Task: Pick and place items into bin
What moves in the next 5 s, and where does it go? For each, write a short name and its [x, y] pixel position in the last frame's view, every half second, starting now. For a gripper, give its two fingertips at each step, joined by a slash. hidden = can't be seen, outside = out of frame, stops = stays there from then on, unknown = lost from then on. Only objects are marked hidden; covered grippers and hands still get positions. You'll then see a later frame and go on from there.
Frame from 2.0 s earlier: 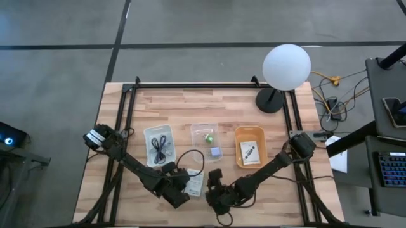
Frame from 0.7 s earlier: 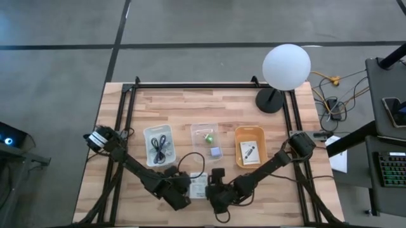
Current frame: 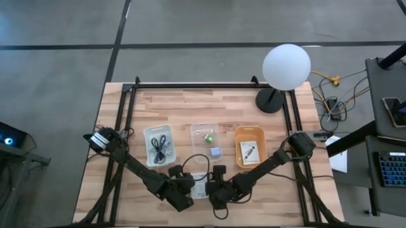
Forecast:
white printed leaflet: [199, 186] [196, 186] [190, 189] [191, 189] [192, 189] [194, 189] [195, 190] [193, 191] [210, 191] [253, 160] [255, 149]
robot's left gripper: [193, 185]/[193, 185] [187, 187]/[187, 187] [180, 190]/[180, 190] [185, 188]/[185, 188] [183, 193]/[183, 193] [185, 193]/[185, 193] [185, 196]/[185, 196] [186, 196]/[186, 196] [188, 196]/[188, 196] stops
robot's right gripper: [209, 189]/[210, 180] [210, 189]/[210, 180] [199, 190]/[203, 183] [195, 188]/[200, 184] [196, 189]/[201, 185] [197, 190]/[203, 186] [195, 191]/[200, 187] [196, 191]/[199, 188] [208, 192]/[209, 192] [255, 163]/[257, 163] [257, 146]/[258, 146]

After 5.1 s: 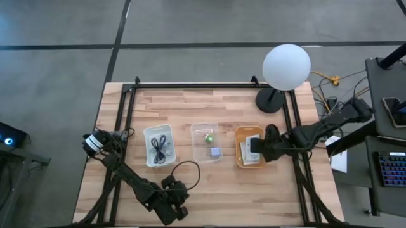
robot's left gripper: [189, 196]/[189, 196] [190, 195]/[190, 195] [205, 186]/[205, 186] [219, 143]/[219, 143] [182, 121]/[182, 121] [170, 121]/[170, 121] [168, 130]/[168, 130] [163, 133]/[163, 133] [154, 132]/[154, 132] [149, 130]/[149, 130] [148, 129]/[148, 129]
robot's right gripper: [256, 147]/[257, 147] [253, 150]/[257, 150] [250, 156]/[255, 152] [238, 147]/[239, 144] [239, 135]/[241, 133] [268, 122]/[270, 118] [264, 124]/[266, 121] [265, 131]/[266, 128] [261, 141]/[261, 138] [261, 136]/[261, 134] [265, 114]/[266, 113]

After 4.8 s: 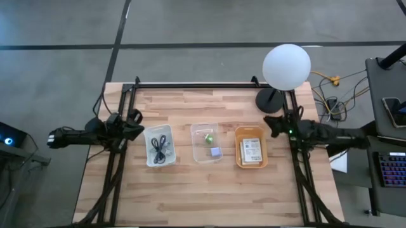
robot's left gripper: [146, 128]/[146, 128] [151, 130]/[151, 130] [154, 131]/[154, 131] [154, 131]/[154, 131] [155, 131]/[155, 131] [155, 131]/[155, 131] [155, 131]/[155, 131] [150, 130]/[150, 130] [159, 129]/[159, 129] [160, 134]/[160, 134] [159, 137]/[159, 137]
robot's right gripper: [262, 120]/[264, 119] [263, 117]/[265, 116] [261, 151]/[259, 147] [264, 157]/[261, 153] stops

